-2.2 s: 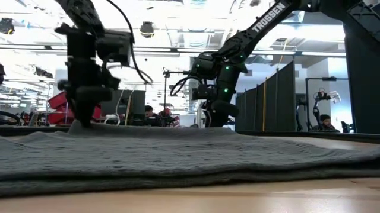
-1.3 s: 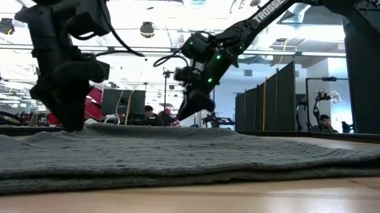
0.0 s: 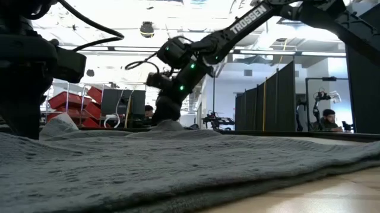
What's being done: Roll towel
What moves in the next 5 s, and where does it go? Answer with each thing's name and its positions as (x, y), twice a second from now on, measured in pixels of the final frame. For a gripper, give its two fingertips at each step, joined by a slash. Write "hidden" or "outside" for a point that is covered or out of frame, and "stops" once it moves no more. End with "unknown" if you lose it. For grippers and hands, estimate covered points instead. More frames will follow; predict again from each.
gray towel: (160, 162) (160, 162) (160, 162) (153, 162) (166, 160) (196, 155) (201, 151) (188, 147) (181, 144) stops
left gripper: (32, 141)/(38, 140) (72, 105)/(77, 102) (73, 118)/(78, 115) (46, 136)/(51, 135) (54, 130)/(59, 128) (86, 118)/(91, 116) (99, 111)/(103, 108) (98, 107)/(103, 105) (98, 109)/(102, 107) (99, 119)/(103, 117) (101, 129)/(104, 127)
right gripper: (157, 127)/(153, 125) (186, 116)/(184, 114) (204, 124)/(202, 123) (211, 138)/(208, 136) (233, 144)/(229, 142) (267, 148)/(263, 147) (271, 144)/(267, 142) (254, 133)/(251, 132) (247, 127)/(244, 126) (254, 128)/(251, 126) (261, 128)/(258, 127)

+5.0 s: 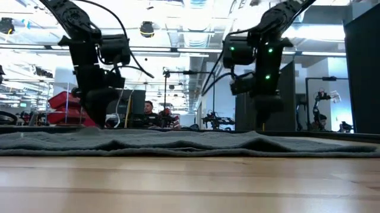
left gripper: (101, 129)/(104, 127) (106, 103)/(110, 100) (90, 81)/(110, 66) (119, 156)/(131, 144) (114, 155)/(122, 143) (110, 154)/(115, 142) (106, 155)/(115, 142) (105, 155)/(115, 142) (115, 125)/(122, 121) (141, 139)/(147, 133) (167, 153)/(171, 145)
right gripper: (261, 128)/(258, 127) (265, 117)/(262, 115) (265, 118)/(261, 115) (267, 118)/(262, 115) (266, 117)/(261, 114) (265, 121)/(260, 117) (268, 141)/(255, 136) (265, 150)/(249, 142) (244, 134)/(240, 130) (247, 129)/(244, 125) (250, 123)/(247, 119)

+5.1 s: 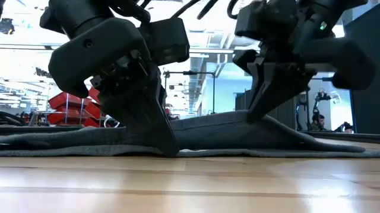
gray towel: (187, 140) (187, 138) (189, 139) (189, 139) (190, 140) (190, 141) (190, 145) (190, 148) stops
left gripper: (172, 156)/(176, 148) (163, 156)/(166, 149) (157, 156)/(161, 149) (158, 157)/(162, 149) (173, 116)/(178, 112) (188, 124)/(191, 123) (167, 138)/(172, 137) (159, 141)/(164, 139) (126, 144)/(136, 141) (96, 150)/(117, 143) (107, 151)/(123, 144)
right gripper: (251, 122)/(248, 118) (268, 119)/(264, 114) (274, 121)/(270, 115) (281, 118)/(262, 112) (325, 126)/(303, 121) (337, 152)/(327, 149) (373, 153)/(363, 149) (286, 135)/(279, 134) (268, 141)/(263, 138) (276, 144)/(270, 141) (299, 149)/(289, 143)

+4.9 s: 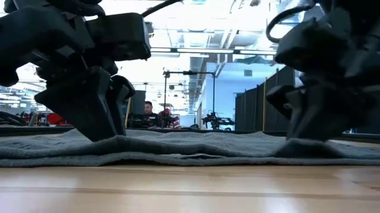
gray towel: (190, 150) (190, 150) (190, 151) (190, 153) (183, 150) (179, 155) (202, 159) (213, 154) stops
left gripper: (107, 150)/(123, 143) (106, 155)/(122, 146) (105, 160)/(121, 149) (137, 115)/(146, 109) (138, 132)/(143, 130) (129, 138)/(134, 136) (155, 129)/(159, 128) (144, 133)/(148, 132) (149, 127)/(154, 126) (139, 130)/(144, 128) (128, 134)/(134, 132)
right gripper: (298, 148)/(287, 143) (305, 152)/(294, 147) (311, 157)/(300, 151) (355, 133)/(332, 117) (348, 144)/(334, 138) (291, 120)/(285, 117) (297, 126)/(291, 123) (324, 145)/(318, 142) (309, 131)/(304, 127) (309, 129)/(304, 126) (311, 133)/(305, 130)

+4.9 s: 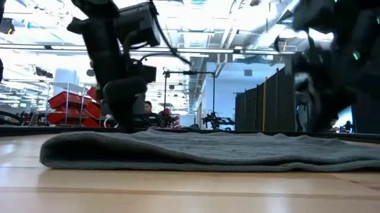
gray towel: (214, 152) (214, 152) (214, 152) (214, 152) (213, 152) (207, 149) (198, 144) (192, 135) (188, 126) (185, 125) (184, 129)
left gripper: (127, 134)/(132, 133) (134, 134)/(144, 132) (140, 134)/(156, 131) (143, 134)/(159, 131) (147, 134)/(157, 132) (149, 128)/(153, 126) (148, 112)/(152, 111) (140, 97)/(144, 96) (130, 82)/(135, 81) (119, 83)/(123, 82) (106, 96)/(111, 93)
right gripper: (315, 133)/(309, 130) (295, 134)/(285, 130) (276, 136)/(261, 131) (269, 137)/(257, 133) (262, 135)/(257, 133) (255, 129)/(252, 128) (248, 123)/(245, 121) (248, 105)/(245, 103) (249, 84)/(246, 82) (259, 84)/(256, 81) (275, 98)/(271, 95)

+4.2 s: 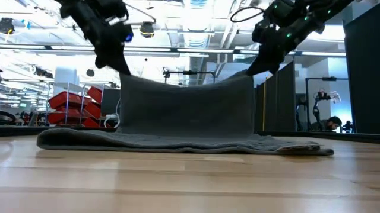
gray towel: (186, 122) (185, 127) (184, 131) (183, 136) (181, 130) (181, 134) (180, 139) stops
left gripper: (126, 76)/(131, 75) (114, 88)/(118, 86) (101, 101)/(106, 98) (88, 113)/(93, 110) (76, 96)/(82, 93) (67, 90)/(73, 87) (68, 95)/(74, 92) (89, 108)/(94, 105) (101, 104)/(106, 102) (108, 105)/(113, 103) (94, 123)/(99, 121)
right gripper: (250, 76)/(246, 73) (266, 90)/(262, 87) (282, 104)/(277, 100) (297, 118)/(293, 114) (303, 106)/(298, 101) (308, 115)/(302, 110) (314, 96)/(295, 108) (284, 120)/(279, 117) (271, 129)/(266, 127) (257, 136)/(253, 134) (244, 134)/(239, 132)

